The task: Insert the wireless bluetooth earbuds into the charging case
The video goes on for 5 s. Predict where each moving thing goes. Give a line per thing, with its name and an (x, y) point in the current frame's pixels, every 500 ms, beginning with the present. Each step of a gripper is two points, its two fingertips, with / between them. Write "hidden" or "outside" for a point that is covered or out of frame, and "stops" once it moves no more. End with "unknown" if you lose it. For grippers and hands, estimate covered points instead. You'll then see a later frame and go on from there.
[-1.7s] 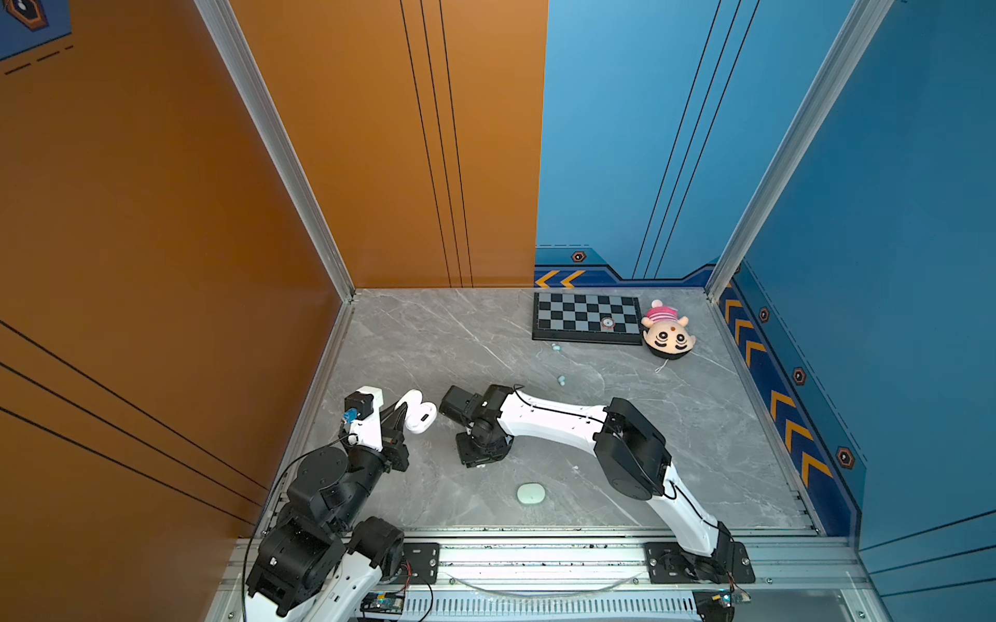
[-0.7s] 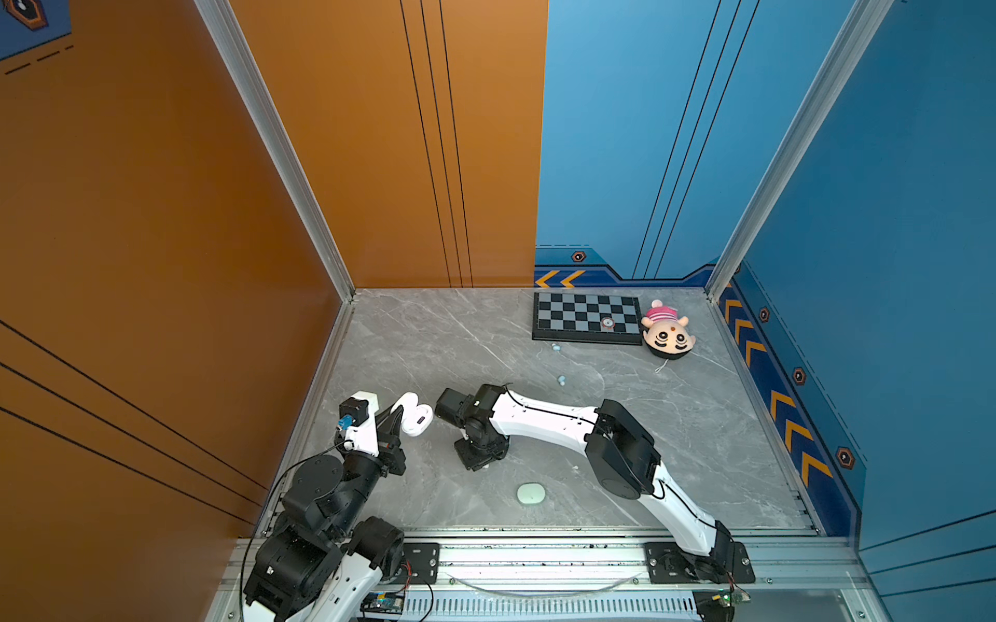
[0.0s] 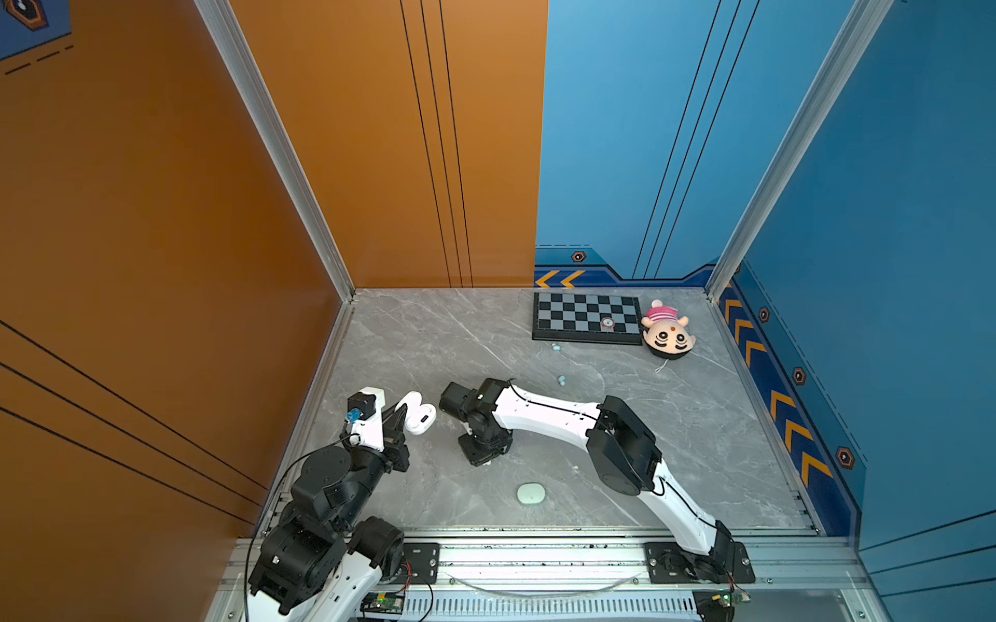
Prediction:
white charging case: (417, 412) (448, 391) (479, 370) stops
robot's left gripper: (402, 405)/(406, 406) (442, 378)/(446, 379) (468, 359)/(471, 361) stops
robot's right gripper: (481, 461)/(485, 458) (505, 372)/(509, 371) (497, 356)/(500, 356) (473, 364)/(476, 364) (471, 370)/(474, 370) (470, 370)/(474, 370) (470, 369)/(475, 369) (468, 368)/(477, 367) (468, 356)/(478, 355) (468, 358)/(478, 356) (464, 364)/(474, 361)

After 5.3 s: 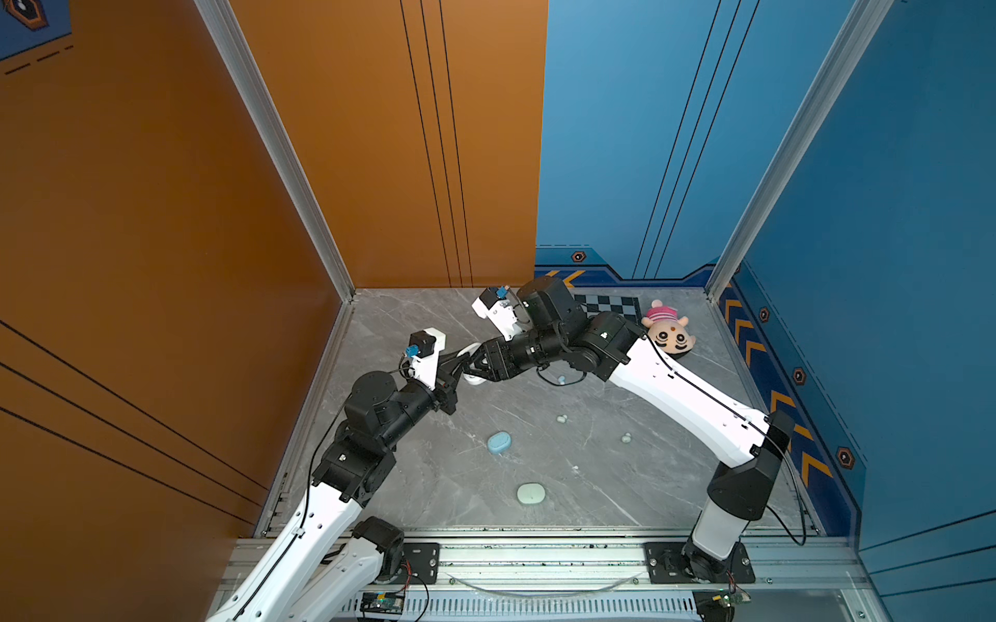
white charging case: (475, 365) (479, 365) (529, 393) (582, 392) (608, 394) (613, 397) stops
white earbud: hidden (481, 372) (529, 400) (585, 399) hidden hidden hidden hidden (613, 403) stops
robot's left gripper: (464, 353)/(468, 355) (467, 353)/(470, 355) (524, 377)/(526, 380) (585, 383)/(588, 385) (605, 381)/(608, 383) (608, 385)/(611, 387) (609, 386)/(619, 393) (568, 359)/(601, 385) (518, 390)/(553, 409) (505, 392)/(540, 406) (501, 392)/(536, 405)
robot's right gripper: (464, 369)/(475, 364) (497, 324)/(510, 321) (610, 330)/(626, 340) (655, 351)/(668, 365) (658, 363)/(672, 378) (660, 364)/(673, 379) (660, 364)/(674, 380) (642, 368)/(677, 393) (616, 385)/(650, 408) (600, 384)/(633, 405) (605, 389)/(638, 410)

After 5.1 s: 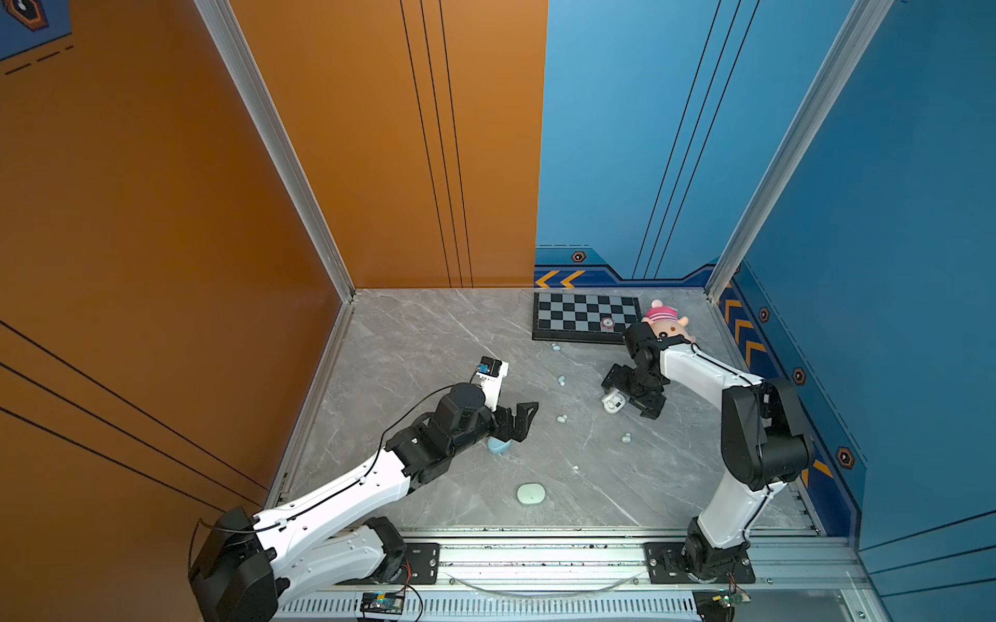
mint green charging case: (531, 493) (531, 493) (531, 493) (531, 493) (531, 493) hidden hidden hidden hidden (535, 393) (554, 367)
robot's left gripper: (500, 392)/(536, 405) (495, 388)/(531, 399) (457, 395)/(489, 393) (433, 395)/(469, 400) (404, 419)/(443, 425) (398, 427)/(438, 432) (398, 427)/(439, 431) (398, 427)/(439, 431) (399, 426)/(440, 430) (419, 401)/(459, 410) (482, 381)/(515, 399)
robot's right gripper: (607, 392)/(640, 414) (609, 365)/(647, 380) (661, 335)/(690, 353) (565, 417)/(593, 413) (541, 484)/(541, 453) (528, 510)/(523, 480) (525, 505)/(521, 481) (528, 504)/(523, 479) (526, 495)/(524, 478) (524, 388)/(538, 384) (552, 356)/(562, 367)

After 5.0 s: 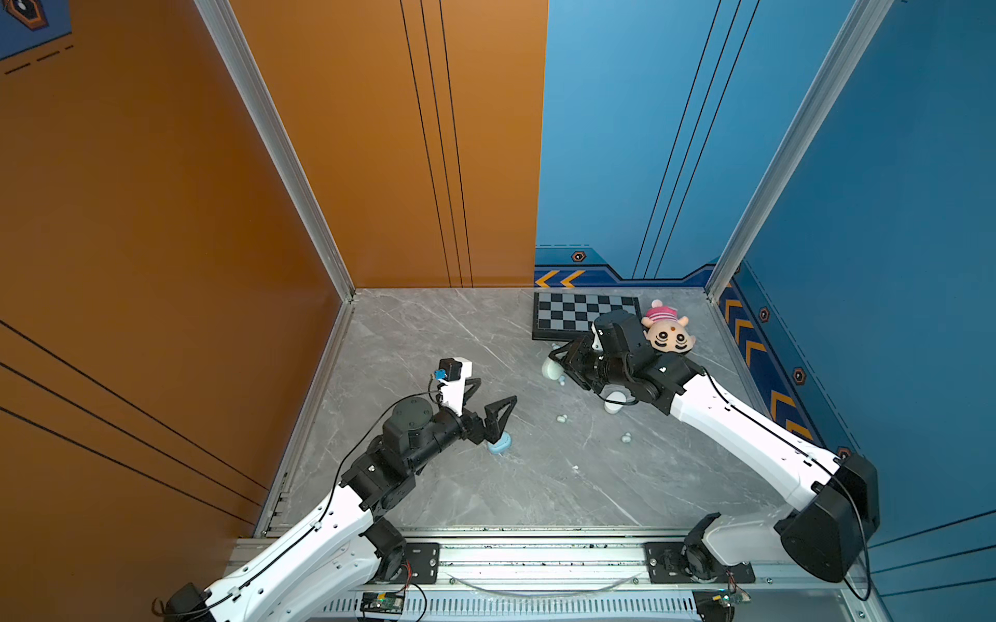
mint green charging case: (554, 367) (544, 363) (534, 358) (530, 354) (529, 353) (527, 354) (524, 353) (522, 351) (516, 354) (501, 359) (510, 400)
robot's left gripper: (482, 381)/(515, 399) (511, 367)/(544, 386) (517, 354)/(547, 367) (524, 357)/(541, 364) (520, 354)/(541, 363) (517, 350)/(539, 360) (524, 347)/(537, 353) (524, 347)/(535, 352) (524, 348)/(533, 352) (500, 359)/(509, 361) (512, 402)/(516, 399)
robot's right gripper: (552, 356)/(562, 367) (542, 349)/(550, 361) (535, 347)/(542, 360) (531, 341)/(537, 354) (531, 340)/(537, 354) (529, 345)/(535, 358) (528, 343)/(534, 356) (526, 341)/(531, 354) (530, 339)/(537, 356) (554, 349)/(568, 349) (552, 433)/(557, 404)

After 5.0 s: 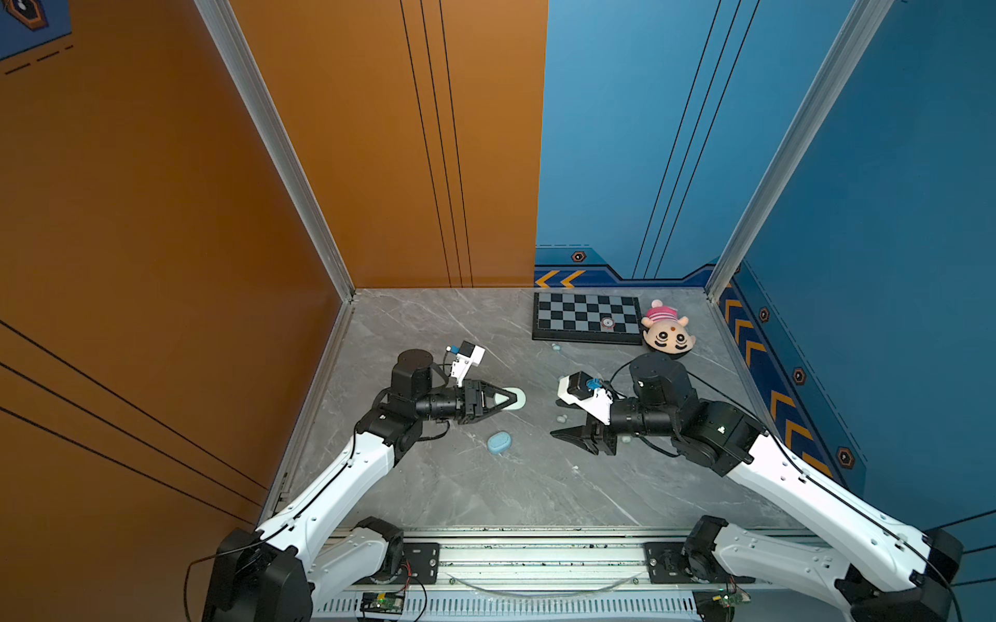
mint green charging case: (510, 400) (515, 407) (516, 410) (517, 411) (517, 413) (520, 413) (527, 411) (524, 419) stops
robot's left gripper: (512, 402)/(516, 399) (517, 413)/(520, 410) (518, 416)/(521, 412) (518, 417)/(521, 413) (519, 418)/(521, 414) (503, 404)/(511, 402) (498, 406)/(507, 434) (513, 417)/(520, 446) stops
robot's right gripper: (552, 433)/(557, 404) (521, 432)/(525, 401) (517, 425)/(520, 402) (516, 426)/(519, 403) (515, 426)/(517, 405) (519, 423)/(522, 404) (528, 422)/(529, 404) (528, 431)/(527, 413) stops

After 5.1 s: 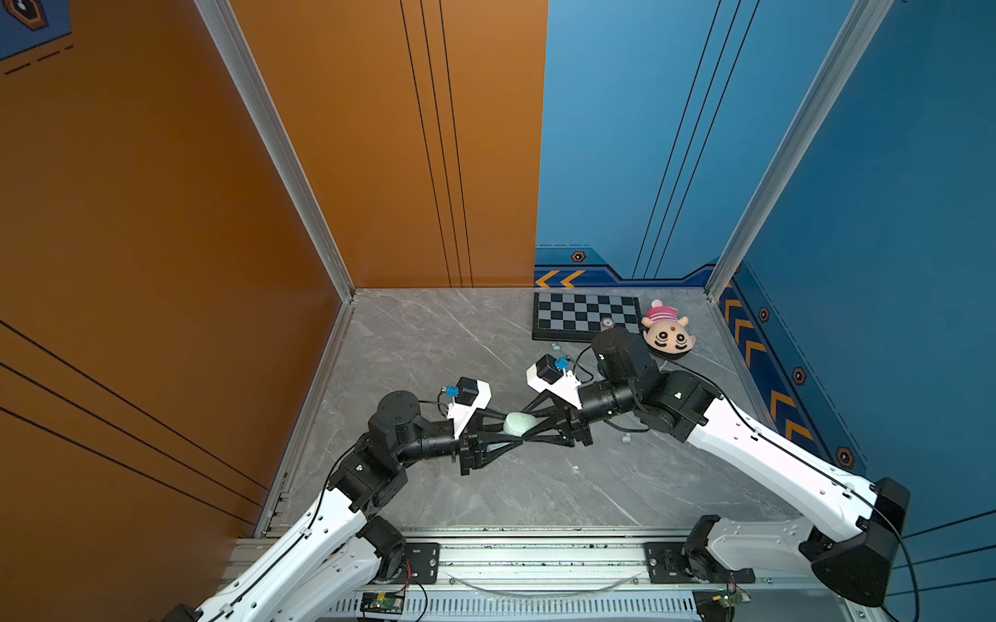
mint green charging case: (520, 423) (521, 422) (523, 420) (523, 416) (523, 412) (522, 414) (521, 415) (518, 412) (507, 404) (500, 417) (501, 426)
robot's left gripper: (517, 423)/(522, 440) (517, 421)/(522, 438) (518, 422)/(522, 439) (518, 422)/(523, 439) (517, 414)/(525, 437) (501, 395)/(519, 434) (505, 391)/(517, 412) (510, 400)/(512, 403) (496, 393)/(498, 395) (488, 403)/(490, 406) (494, 421)/(496, 423)
robot's right gripper: (524, 437)/(522, 416) (525, 432)/(526, 405) (526, 411)/(531, 385) (529, 408)/(533, 389) (532, 400)/(533, 397) (535, 394)/(536, 391) (529, 401)/(530, 398) (528, 402)/(529, 398) (539, 374)/(549, 360) (545, 399)/(558, 387) (550, 422)/(559, 411)

